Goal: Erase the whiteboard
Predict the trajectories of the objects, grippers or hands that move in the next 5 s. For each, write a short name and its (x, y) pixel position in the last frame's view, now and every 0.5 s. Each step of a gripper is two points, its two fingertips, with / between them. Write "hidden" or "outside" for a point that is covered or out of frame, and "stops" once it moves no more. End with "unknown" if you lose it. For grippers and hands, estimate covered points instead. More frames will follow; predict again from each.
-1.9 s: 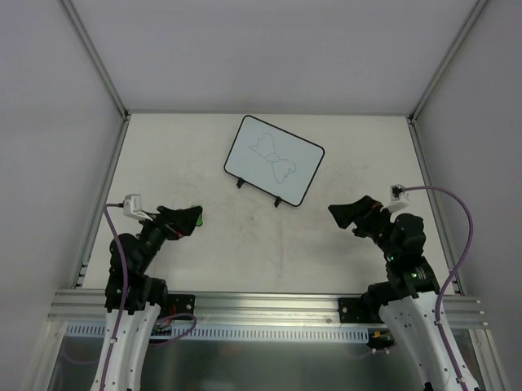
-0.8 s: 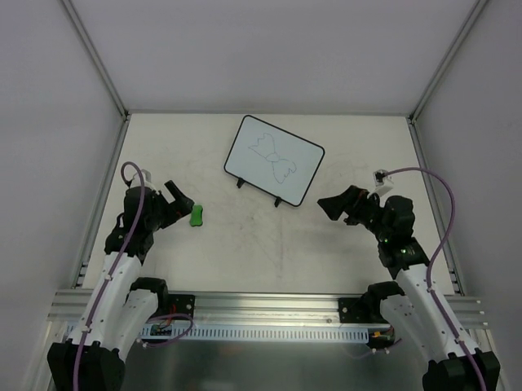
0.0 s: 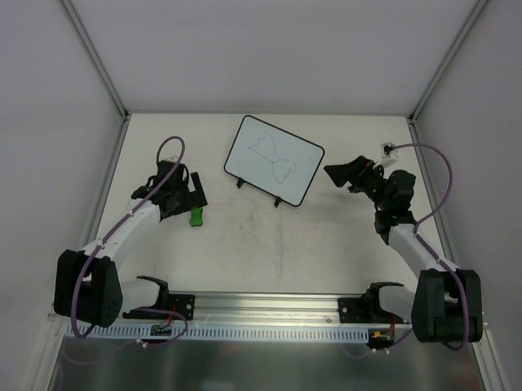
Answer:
green eraser: (197, 215) (197, 215) (197, 215) (197, 215) (197, 215) (197, 215) (197, 215) (197, 215) (208, 195) (226, 148) (247, 131)
left gripper: (195, 173)/(206, 204) (196, 174)/(207, 205) (192, 185)/(208, 207) (178, 218)/(209, 210) (178, 214)/(210, 208) (179, 212)/(211, 208) (185, 214)/(207, 212) (190, 213)/(205, 211) (201, 193)/(215, 190) (220, 147)/(232, 145) (241, 130)/(253, 130)
right gripper: (324, 168)/(338, 187) (320, 158)/(334, 176) (317, 152)/(330, 165) (315, 152)/(320, 158) stops

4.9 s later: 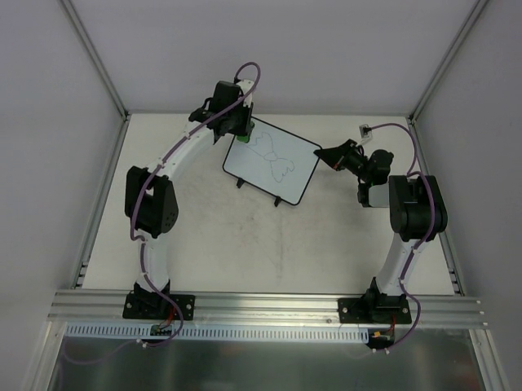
green eraser: (245, 131) (254, 130) (255, 134) (257, 138) (248, 154) (241, 165) (244, 153) (247, 148) (250, 156) (258, 160) (263, 159)
left gripper: (239, 130)/(251, 130) (247, 128)/(259, 131) (249, 132)/(261, 135) (250, 135)/(263, 139) (241, 152)/(254, 155) (235, 162)/(247, 165) (238, 151)/(250, 153) (240, 146)/(253, 147) (244, 155)/(256, 156) (252, 158)/(264, 159) (256, 157)/(269, 158)

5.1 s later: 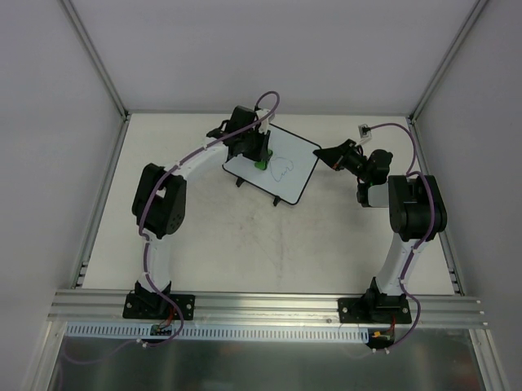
green eraser: (263, 159) (254, 136) (258, 135) (268, 139) (272, 154) (264, 166) (253, 165) (264, 161) (277, 160) (290, 167) (295, 170)
left gripper: (257, 157)/(269, 158) (248, 134)/(260, 135) (251, 134)/(263, 134) (262, 138)/(274, 139) (265, 153)/(277, 154) (257, 164)/(270, 165) (246, 163)/(258, 163) (258, 159)/(270, 160) (270, 159)/(282, 160) (283, 165)/(295, 166) (289, 168)/(301, 169)

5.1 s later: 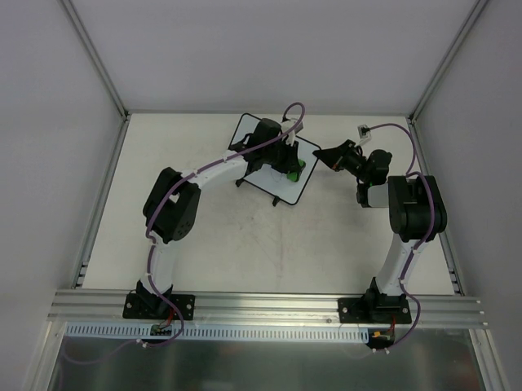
green eraser: (296, 170) (271, 165) (266, 164) (288, 169) (292, 170) (267, 172) (265, 173) (281, 181) (280, 181) (263, 174) (273, 170)
left gripper: (290, 169)/(302, 169) (264, 163)/(276, 164) (259, 162)/(272, 163) (281, 167)/(294, 168) (285, 169)/(298, 169) (260, 171)/(272, 170) (259, 173)/(271, 172) (274, 180)/(287, 180) (273, 180)/(285, 180) (257, 173)/(269, 172) (266, 169)/(278, 169)

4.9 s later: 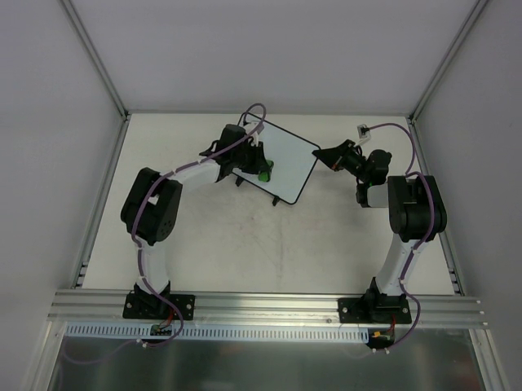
green eraser: (266, 170) (298, 170) (293, 172) (271, 166) (245, 159) (214, 212) (210, 216) stops
left gripper: (259, 169)/(272, 169) (291, 169)/(303, 169) (286, 171)/(299, 171) (265, 166)/(277, 165) (239, 159)/(250, 156) (207, 212)/(218, 208) (202, 215)/(215, 211) (196, 217)/(213, 212) (198, 190)/(212, 207) (194, 173)/(209, 201) (182, 179)/(207, 198)
right gripper: (312, 152)/(317, 156) (312, 152)/(317, 156) (312, 152)/(317, 156) (312, 152)/(317, 157) (311, 152)/(316, 157) (311, 152)/(316, 157) (309, 154)/(314, 159) (307, 155)/(312, 160) (310, 157)/(322, 169) (317, 161)/(333, 179) (332, 170)/(345, 195)

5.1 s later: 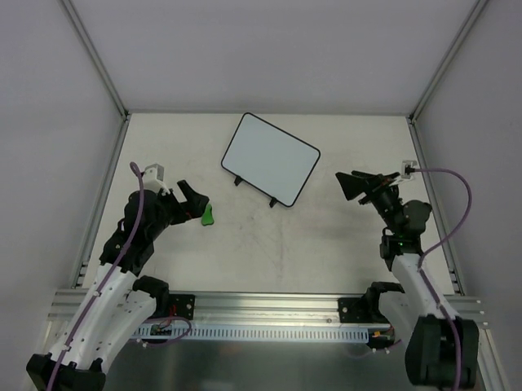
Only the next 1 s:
left gripper: (182, 181)/(209, 200) (175, 193)/(205, 206) (179, 202)/(207, 217)
right gripper: (336, 173)/(347, 200) (344, 200)/(352, 224) (336, 222)/(346, 244)

